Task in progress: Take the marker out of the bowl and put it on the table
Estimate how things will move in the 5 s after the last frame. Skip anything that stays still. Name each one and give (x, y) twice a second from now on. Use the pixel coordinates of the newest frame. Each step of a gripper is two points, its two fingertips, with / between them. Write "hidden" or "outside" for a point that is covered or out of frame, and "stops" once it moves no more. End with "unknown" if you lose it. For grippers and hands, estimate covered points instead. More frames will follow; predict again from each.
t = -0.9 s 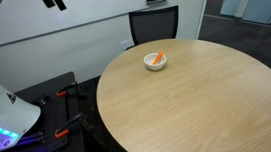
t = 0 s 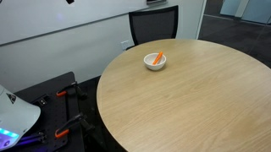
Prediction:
gripper: outside/(72, 2) outside outside/(117, 2) (139, 15)/(127, 17) (144, 26)/(132, 26) (145, 26)/(132, 26) (151, 41)/(139, 39) (157, 49)/(145, 45) (161, 50)/(150, 47) (160, 53)/(151, 51) (161, 57)/(152, 54)

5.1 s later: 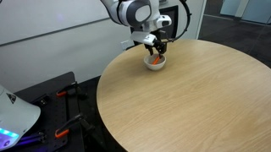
orange marker: (158, 59) (158, 59) (157, 59) (157, 59) (158, 52) (161, 45) (160, 56) (159, 67) (161, 76) (163, 81) (164, 84)
gripper: (161, 57)/(152, 55) (162, 59)/(155, 56) (161, 59)/(154, 57) (159, 59)/(157, 58) (161, 51)/(159, 50) (167, 41)/(164, 40) (165, 52)/(162, 51) (164, 67)/(162, 65) (167, 77)/(165, 74) (168, 81)/(166, 79) (171, 84)/(165, 76)

